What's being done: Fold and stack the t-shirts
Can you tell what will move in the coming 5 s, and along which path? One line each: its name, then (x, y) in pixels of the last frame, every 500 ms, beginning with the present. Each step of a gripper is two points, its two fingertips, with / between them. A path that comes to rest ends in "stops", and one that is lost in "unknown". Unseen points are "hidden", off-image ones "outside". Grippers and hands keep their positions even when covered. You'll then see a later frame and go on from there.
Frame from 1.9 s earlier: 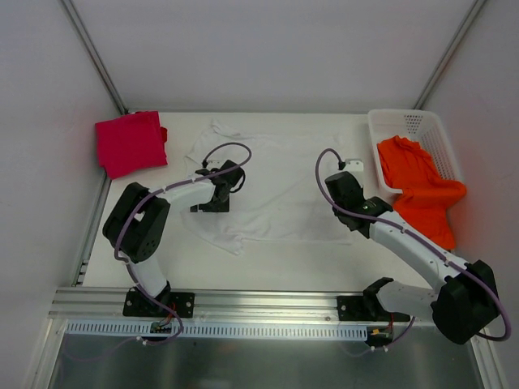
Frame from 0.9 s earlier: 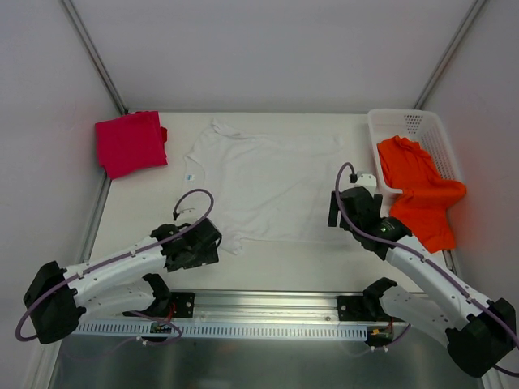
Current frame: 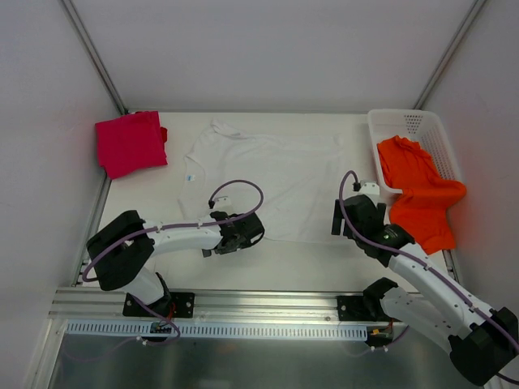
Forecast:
robot's left gripper: (210, 249)/(238, 243) (199, 239)/(227, 234) (193, 218)/(220, 212) (211, 180)/(237, 176) (213, 191)/(243, 189) (205, 241)/(234, 245) (226, 224)/(254, 231) (210, 210)/(238, 213) (205, 204)/(234, 205) (196, 215)/(225, 216) (198, 216)/(226, 218)
robot's right gripper: (339, 222)/(366, 225) (335, 224)/(361, 225) (332, 222)/(358, 223) (330, 224)/(356, 225) (332, 223)/(358, 225) (334, 227)/(360, 230) (335, 229)/(360, 233) stops

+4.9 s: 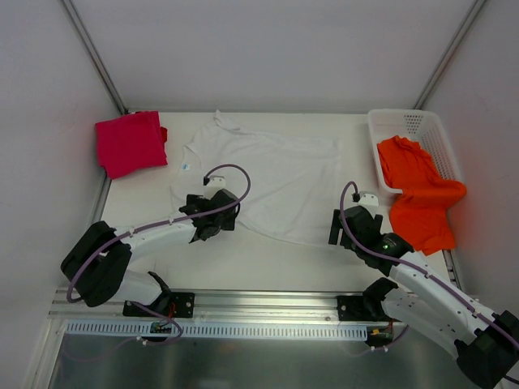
robot's left gripper: (196, 217)/(225, 219) (200, 215)/(228, 217) (198, 214)/(224, 214) (205, 211)/(222, 211) (208, 212)/(219, 211) (212, 210)/(218, 210) (214, 207)/(215, 207) (216, 199)/(217, 199) (214, 210)/(216, 210) (213, 212)/(217, 212) (202, 244)/(222, 247)
robot's right gripper: (334, 232)/(360, 235) (334, 233)/(360, 236) (333, 232)/(359, 235) (332, 232)/(358, 235) (333, 233)/(358, 236) (332, 233)/(358, 236) (332, 234)/(358, 236) (325, 231)/(350, 232) (304, 233)/(329, 231) (306, 233)/(332, 231) (309, 236)/(336, 235)

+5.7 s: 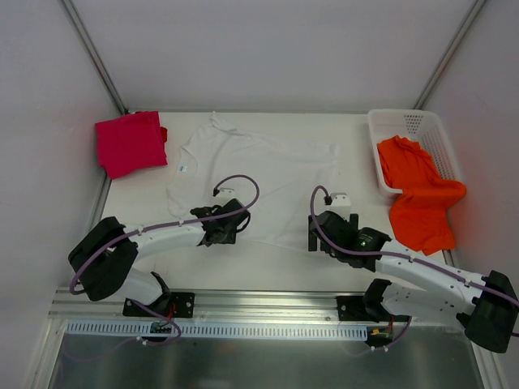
white t-shirt: (256, 185) (256, 185) (256, 185) (256, 186) (258, 189) (258, 192) (259, 194) (259, 194) (259, 194) (260, 196) (268, 201)
robot's left gripper: (211, 233)/(226, 235) (212, 229)/(225, 229) (215, 228)/(218, 228) (213, 241)/(214, 241) (214, 240)/(214, 240) (196, 255)/(197, 255) stops
robot's right gripper: (313, 238)/(340, 237) (315, 239)/(342, 237) (317, 240)/(344, 238) (314, 241)/(341, 238) (299, 233)/(325, 229) (309, 241)/(336, 239) (319, 255)/(345, 258) (321, 252)/(345, 259) (317, 249)/(333, 254) (329, 252)/(330, 252) (352, 249)/(353, 249)

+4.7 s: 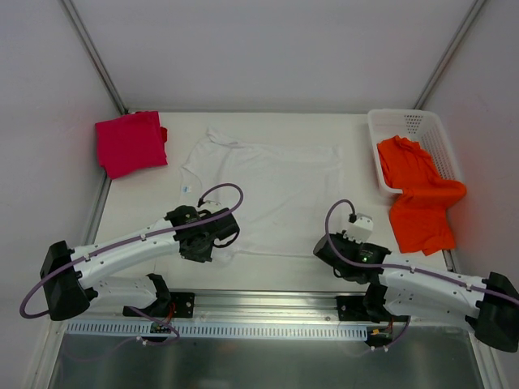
white t-shirt: (261, 197) (268, 202) (270, 202) (271, 197) (272, 193) (274, 191) stops
robot's left gripper: (196, 257)/(197, 257) (199, 253)/(200, 253) (215, 228)/(215, 228) (223, 206)/(224, 206) (226, 196)/(227, 197) (217, 192)/(218, 192) (216, 187)/(217, 187) (192, 176)/(218, 181) (201, 134)/(228, 136) (216, 148)/(241, 149) (210, 147)/(234, 144)
robot's right gripper: (337, 251)/(338, 251) (355, 247)/(356, 247) (351, 231)/(351, 231) (356, 216)/(356, 216) (351, 207)/(351, 207) (354, 205)/(354, 205) (353, 198)/(353, 199) (346, 193)/(372, 199) (362, 194)/(392, 206) (371, 207)/(402, 221) (371, 211)/(402, 224)

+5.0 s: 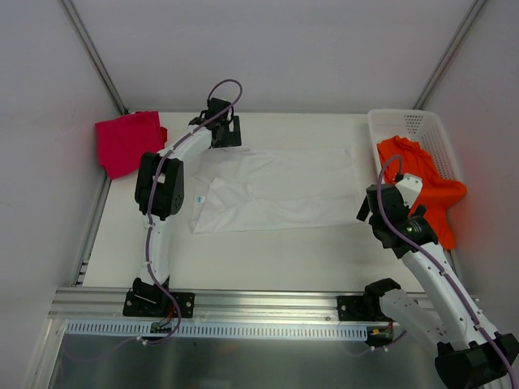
robot's left gripper: (211, 146)/(235, 144) (207, 146)/(229, 141) (214, 143)/(232, 137) (215, 142)/(232, 137) (215, 140)/(231, 134) (216, 142)/(230, 137) (222, 139)/(224, 138) stops
robot's right gripper: (371, 211)/(402, 224) (368, 214)/(399, 226) (365, 215)/(394, 226) (363, 214)/(393, 225) (363, 216)/(392, 226) (361, 218)/(390, 228) (361, 218)/(390, 228) (340, 182)/(368, 189) (323, 138)/(345, 147) (337, 142)/(360, 152) (336, 146)/(357, 156)

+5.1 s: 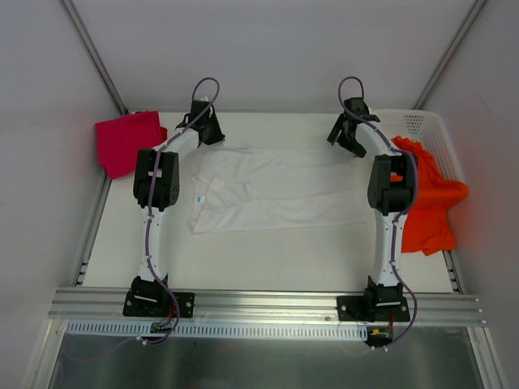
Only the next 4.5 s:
robot's right gripper: (336, 145)/(357, 155) (340, 138)/(356, 148) (337, 142)/(354, 155) (345, 130)/(363, 142) (342, 160)/(366, 160) (340, 158)/(363, 157) (335, 148)/(357, 151) (332, 129)/(351, 137) (332, 127)/(351, 134) (344, 144)/(358, 142)

